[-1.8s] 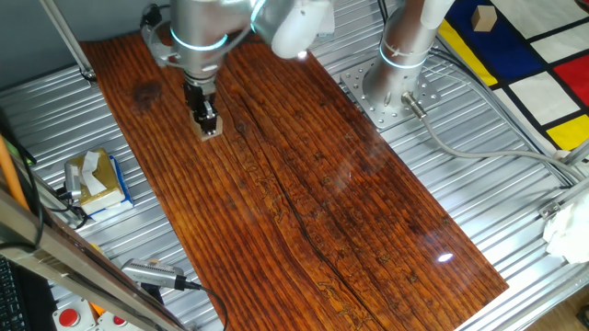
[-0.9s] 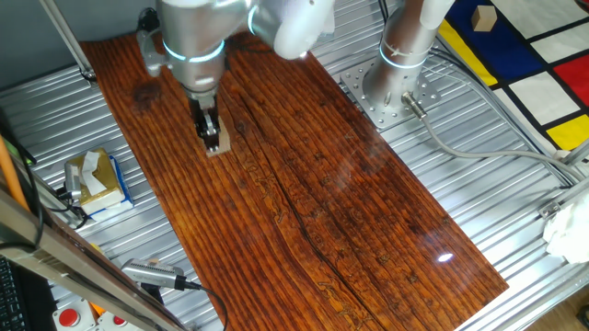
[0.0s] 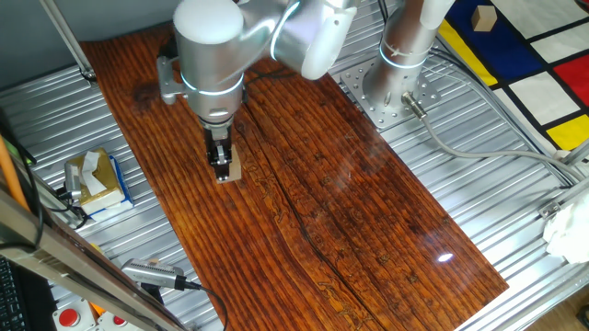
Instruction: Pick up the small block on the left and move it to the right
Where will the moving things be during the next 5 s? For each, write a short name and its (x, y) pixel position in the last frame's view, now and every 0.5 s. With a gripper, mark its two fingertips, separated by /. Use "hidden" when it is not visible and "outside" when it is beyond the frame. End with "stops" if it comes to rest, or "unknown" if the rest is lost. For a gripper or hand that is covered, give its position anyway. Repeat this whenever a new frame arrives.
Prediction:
small wooden block: (226, 165) (221, 174) (218, 185) (216, 192) (216, 195) stops
gripper: (220, 175)/(216, 154) (214, 183)/(211, 162) (210, 195)/(206, 173) (208, 204)/(204, 180) (209, 206)/(205, 182) (207, 209)/(204, 185) (207, 209)/(203, 186) (207, 209)/(203, 186) (208, 209)/(204, 185) (210, 207)/(202, 185) (211, 207)/(199, 186)

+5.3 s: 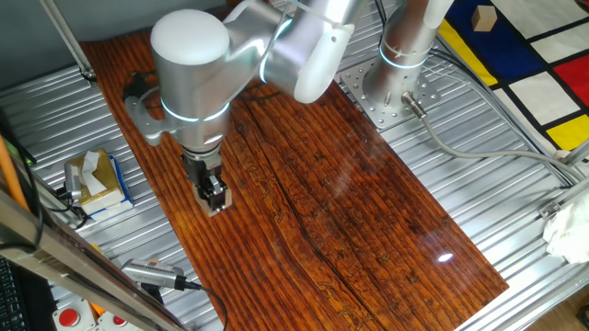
small wooden block: (214, 198) (214, 198) (214, 198) (215, 198) (215, 198) (217, 208) (219, 217) (227, 230) (245, 243) (258, 252) (263, 255)
gripper: (212, 207)/(199, 187) (211, 207)/(200, 187) (211, 207)/(200, 187) (211, 208)/(200, 187) (212, 207)/(199, 186) (215, 206)/(202, 185) (215, 221)/(203, 199) (225, 238)/(214, 215) (238, 255)/(228, 231) (254, 265)/(244, 240) (263, 271)/(254, 246)

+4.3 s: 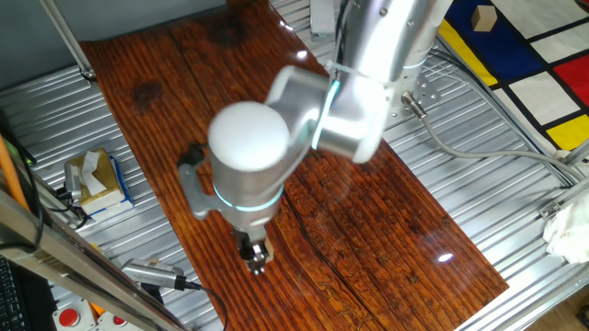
small wooden block: (256, 250) (261, 254) (266, 257) (269, 260) (269, 262) (270, 264) (272, 267) stops
gripper: (250, 261)/(240, 237) (261, 269)/(252, 244) (265, 274)/(255, 249) (265, 274)/(256, 249) (265, 276)/(256, 251) (266, 278)/(257, 254) (267, 280)/(258, 256) stops

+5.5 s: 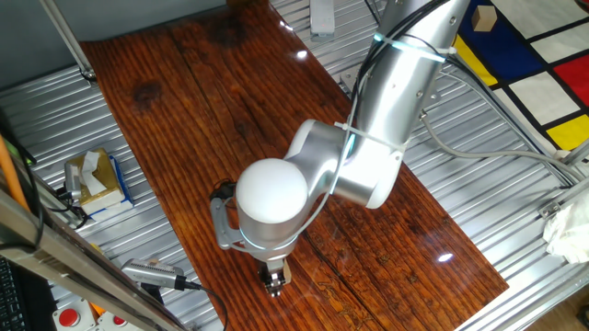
gripper: (270, 284)/(263, 260) (271, 285)/(264, 261) (271, 286)/(265, 262) (271, 287)/(265, 263) (272, 286)/(265, 262) (272, 286)/(265, 262) (272, 286)/(265, 262) (271, 286)/(265, 262) (273, 288)/(260, 254) (272, 290)/(257, 250) (265, 273)/(253, 245)

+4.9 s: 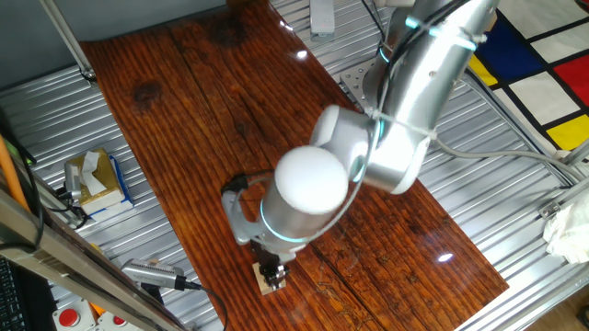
gripper: (266, 276)/(254, 247) (251, 253)/(241, 234) (236, 228)/(234, 223) (227, 214)/(227, 214) (226, 210)/(226, 210) (226, 217)/(226, 217) stops

